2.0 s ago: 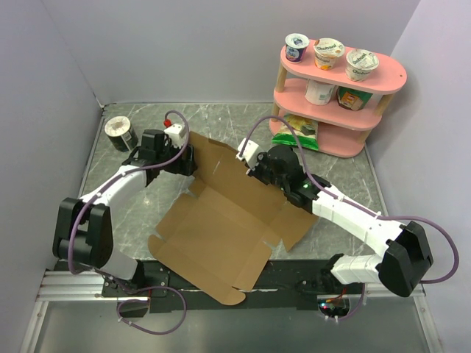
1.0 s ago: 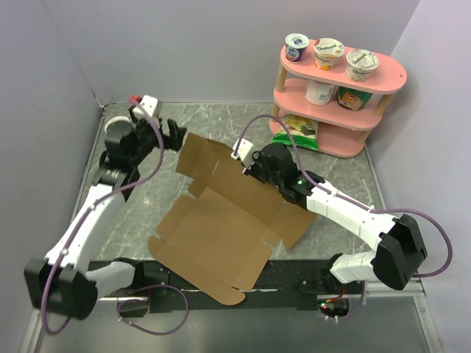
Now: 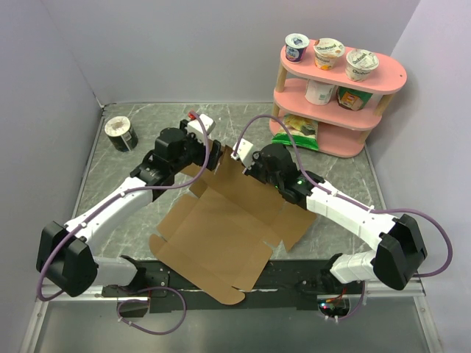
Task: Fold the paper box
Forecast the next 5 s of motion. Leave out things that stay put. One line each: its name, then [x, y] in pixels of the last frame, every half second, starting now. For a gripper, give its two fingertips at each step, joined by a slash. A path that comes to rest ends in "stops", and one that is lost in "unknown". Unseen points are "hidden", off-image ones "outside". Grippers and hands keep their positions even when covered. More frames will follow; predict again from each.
brown cardboard box: [227, 221] [227, 220] [225, 222] [224, 224] [226, 224] [230, 224] [233, 225] [235, 228] stops
robot's left gripper: [202, 138]/[222, 152] [205, 144]/[226, 156] [154, 145]/[179, 145] [153, 167]/[174, 166] [137, 166]/[157, 160] [147, 151]/[164, 144] [169, 166]/[186, 165] [181, 177]/[196, 181] [186, 178]/[202, 183] [184, 179]/[200, 183] [183, 186]/[200, 190]
robot's right gripper: [254, 163]/[254, 163] [255, 163]/[255, 163] [250, 163]/[250, 163] [240, 165]/[240, 165] [238, 165]/[238, 165] [239, 166]/[239, 166] [241, 165]/[241, 165] [240, 165]/[240, 165] [242, 166]/[242, 166] [243, 169]/[243, 169] [241, 170]/[241, 170]

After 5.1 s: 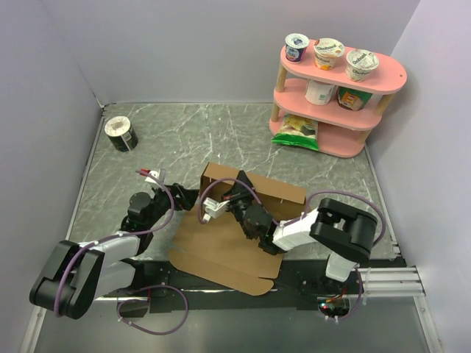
robot's left gripper: [183, 186]/[199, 190] [182, 191]/[199, 193] [190, 188]/[206, 195] [197, 192]/[215, 200] [201, 192]/[218, 198] [207, 188]/[221, 195] [210, 187]/[215, 189] [211, 185]/[215, 187] [211, 183]/[215, 185] [208, 181]/[212, 182] [206, 180]/[210, 181]

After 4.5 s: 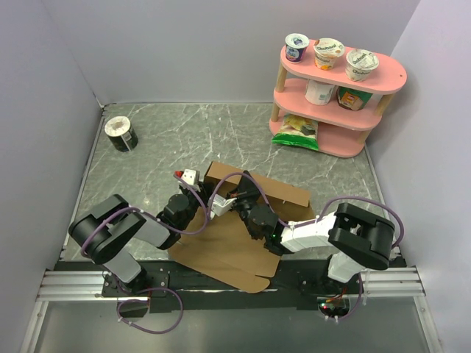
brown cardboard box: [237, 226] [236, 225] [236, 225] [234, 219] [230, 206] [225, 207] stops
robot's left gripper: [208, 181]/[212, 182] [206, 180]/[210, 181] [203, 178]/[207, 179] [203, 178]/[207, 179] [186, 179]/[190, 178] [178, 181]/[180, 180] [171, 183]/[194, 182] [155, 159]/[177, 155] [164, 165]/[180, 158] [169, 166]/[178, 162] [173, 164]/[177, 163]
robot's right gripper: [244, 171]/[244, 171] [244, 171]/[244, 171] [243, 171]/[243, 171] [243, 170]/[243, 170] [241, 182]/[248, 171] [241, 172]/[266, 153] [262, 158]/[290, 152] [268, 160]/[293, 156] [266, 161]/[290, 156] [267, 163]/[292, 158] [271, 163]/[296, 158]

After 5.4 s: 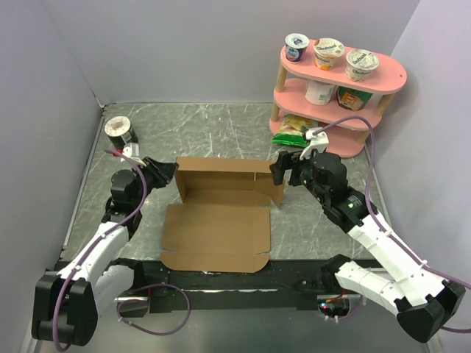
robot's left gripper: [173, 166]/[176, 165] [173, 166]/[175, 165] [169, 173]/[176, 170] [159, 178]/[177, 173] [162, 192]/[180, 189] [173, 180]/[191, 181] [180, 175]/[184, 176] [181, 175]/[184, 175] stops
robot's right gripper: [272, 165]/[297, 160] [271, 169]/[295, 165] [267, 172]/[290, 169] [268, 174]/[290, 172] [258, 178]/[278, 175] [251, 162]/[275, 162] [247, 166]/[269, 167] [262, 176]/[288, 173] [272, 200]/[294, 195] [281, 186]/[290, 183] [284, 177]/[291, 174]

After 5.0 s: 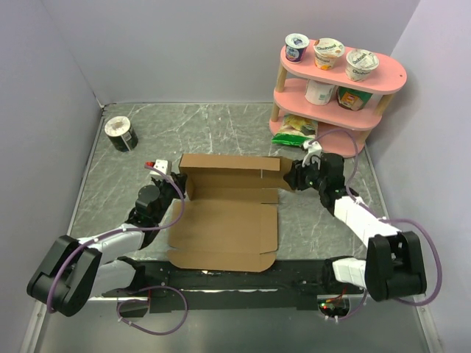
brown cardboard box: [227, 210] [227, 206] [230, 209] [235, 209] [236, 209] [237, 209] [237, 209] [238, 208] stops
robot's left gripper: [184, 174]/[186, 174] [180, 174]/[181, 174] [183, 174]/[185, 174] [192, 173]/[194, 173] [194, 174]/[195, 174] stops
robot's right gripper: [285, 176]/[292, 173] [294, 168]/[317, 167] [291, 169]/[311, 172] [271, 166]/[293, 169] [264, 164]/[286, 166] [262, 160]/[282, 163] [257, 161]/[272, 167] [259, 159]/[263, 162] [257, 155]/[267, 162] [276, 172]/[294, 176] [276, 201]/[292, 207]

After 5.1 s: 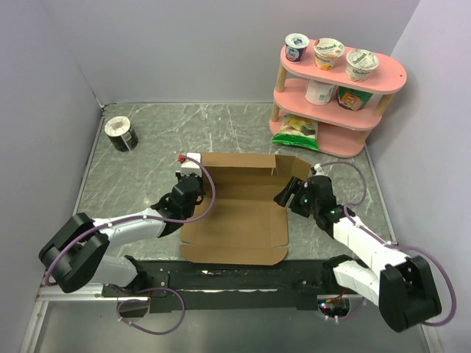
brown cardboard box: [240, 207] [240, 207] [240, 205] [240, 204] [240, 204] [237, 203] [235, 204] [235, 201] [234, 194] [232, 196] [232, 200]
robot's left gripper: [197, 173]/[198, 173] [197, 173]/[198, 173] [197, 173]/[199, 173] [197, 173]/[198, 173] [197, 171]/[198, 171] [190, 172]/[191, 172] [184, 177]/[199, 177] [194, 179]/[194, 179] [186, 174]/[187, 174] stops
robot's right gripper: [275, 197]/[290, 204] [279, 193]/[293, 201] [275, 187]/[287, 193] [268, 185]/[280, 187] [274, 185]/[293, 190] [272, 182]/[290, 188] [270, 186]/[288, 192] [270, 188]/[288, 194] [281, 181]/[298, 184] [285, 191]/[294, 194] [279, 186]/[286, 190]

